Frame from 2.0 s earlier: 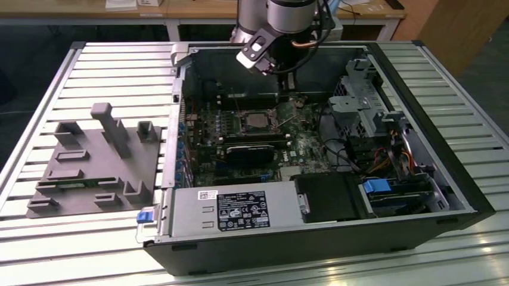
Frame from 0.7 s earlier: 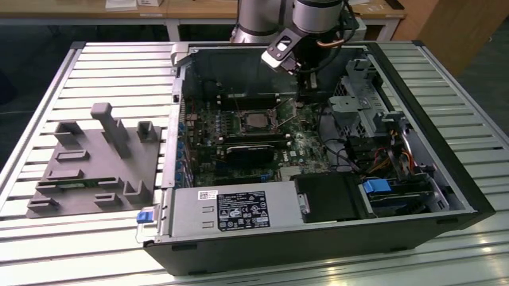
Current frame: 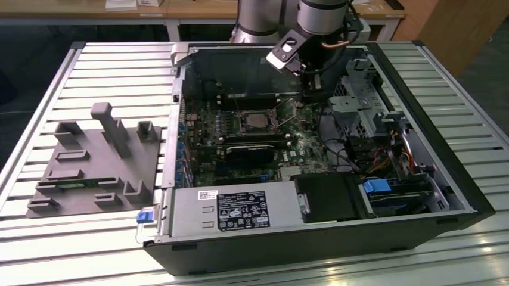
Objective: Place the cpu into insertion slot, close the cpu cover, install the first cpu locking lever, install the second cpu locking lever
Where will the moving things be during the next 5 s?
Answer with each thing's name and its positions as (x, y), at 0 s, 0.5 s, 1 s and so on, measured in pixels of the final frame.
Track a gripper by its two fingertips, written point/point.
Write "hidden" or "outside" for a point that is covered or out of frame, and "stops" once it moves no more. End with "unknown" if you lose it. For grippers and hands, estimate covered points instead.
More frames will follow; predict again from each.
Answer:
metal CPU socket cover: (284, 113) (284, 113) (284, 113) (284, 113) (284, 113) (283, 112) (282, 111) (280, 111) (277, 110) (274, 110) (269, 113)
gripper: (303, 105)/(303, 105) (304, 107)/(304, 107) (303, 110)/(303, 110) (302, 111)/(302, 111) (301, 111)/(301, 111) (296, 112)/(296, 112) (294, 112)/(294, 112) (292, 112)/(292, 112) (288, 112)/(288, 112) (283, 112)/(283, 112) (279, 112)/(279, 112)

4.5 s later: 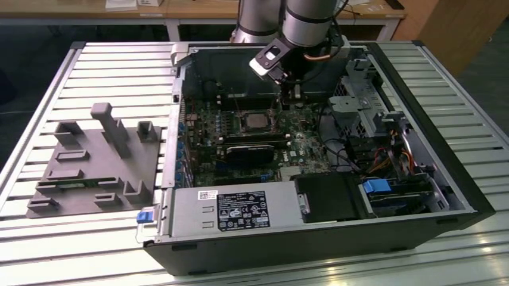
metal CPU socket cover: (274, 110) (269, 113) (265, 115) (260, 118) (257, 121) stops
gripper: (283, 112)/(283, 112) (279, 112)/(279, 112) (276, 113)/(276, 112) (276, 113)/(276, 112) (274, 113)/(274, 113) (270, 114)/(270, 114) (265, 114)/(265, 114) stops

